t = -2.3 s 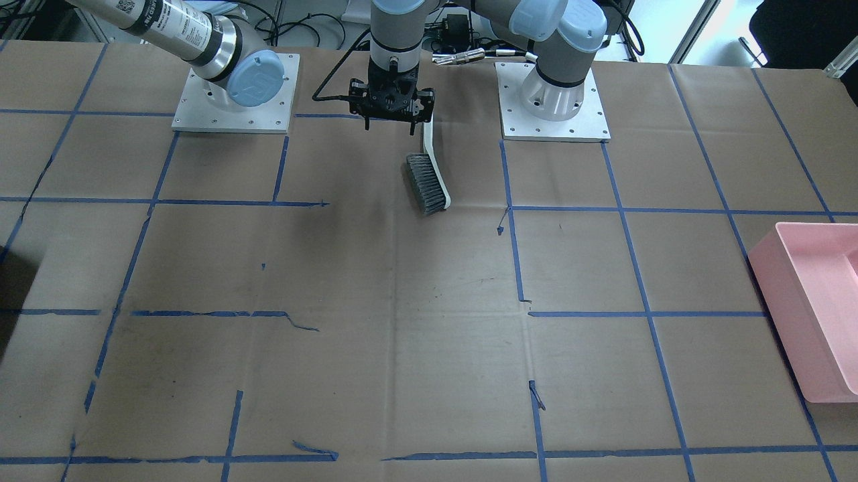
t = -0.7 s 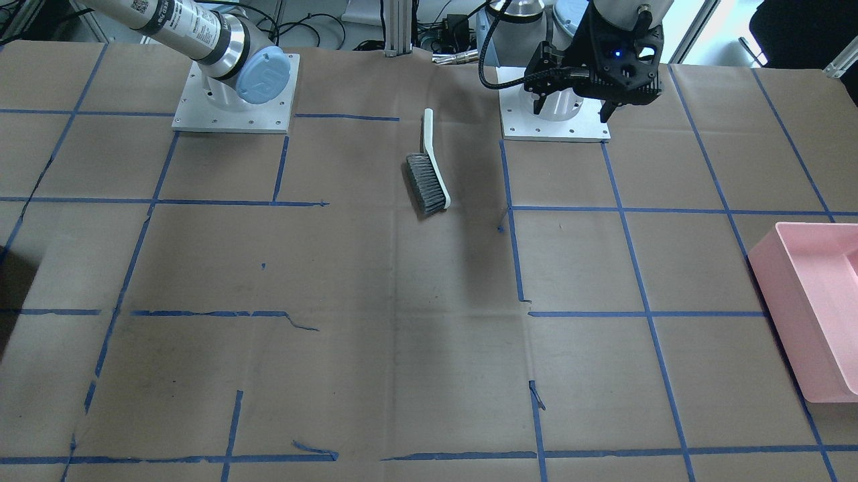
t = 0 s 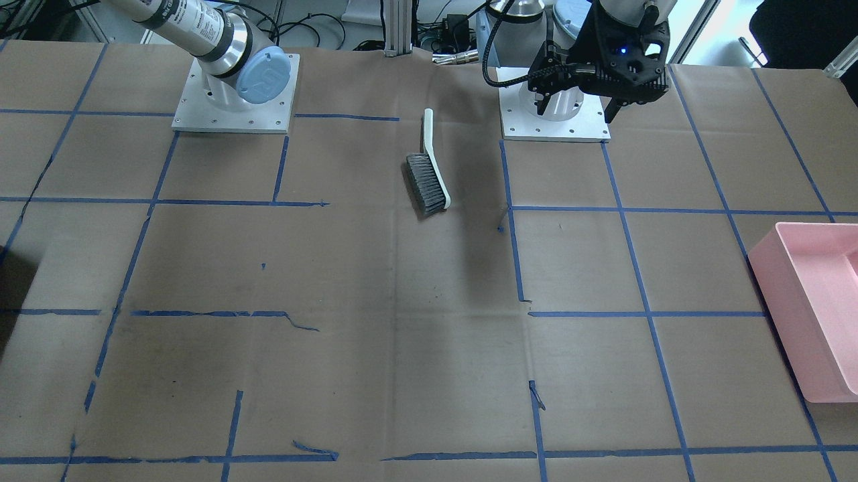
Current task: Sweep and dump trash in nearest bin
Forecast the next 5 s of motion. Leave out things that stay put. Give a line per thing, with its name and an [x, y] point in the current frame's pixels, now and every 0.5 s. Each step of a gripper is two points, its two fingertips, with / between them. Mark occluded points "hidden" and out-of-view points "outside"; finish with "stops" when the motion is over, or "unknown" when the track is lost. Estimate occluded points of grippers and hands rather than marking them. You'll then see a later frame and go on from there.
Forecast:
pale green dustpan: hidden hidden hidden hidden [3, 189] [35, 237] [71, 292] [148, 324] [245, 343] [329, 360] [401, 374]
robot's right gripper: outside outside outside outside outside outside outside [101, 233]/[75, 245] [209, 248]/[186, 257] [305, 263]/[284, 269] [385, 285]/[365, 289]

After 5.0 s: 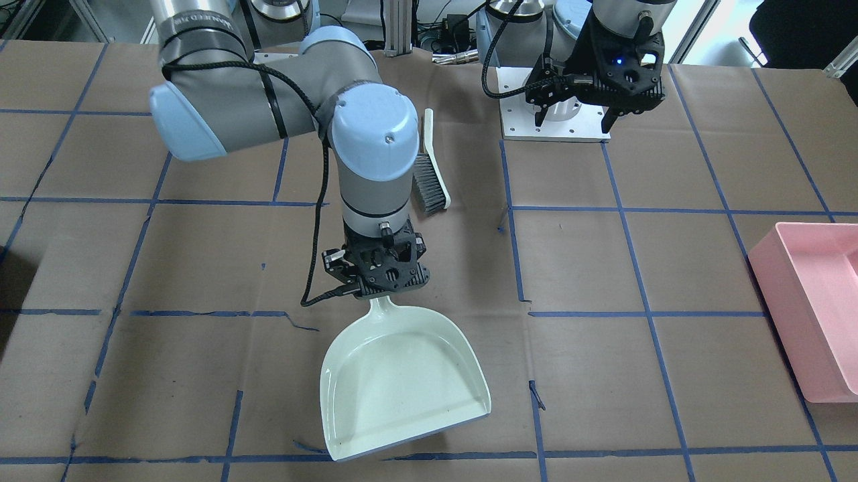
robot's right gripper: [380, 282]/[360, 286] [399, 301]/[380, 301] [407, 312]/[390, 312] [409, 315]/[391, 316] [408, 314]/[389, 314] [417, 311]/[374, 311] [394, 277]/[337, 276] [340, 237]/[277, 239] [259, 196]/[192, 196] [233, 165]/[164, 163] [237, 160]/[170, 158]

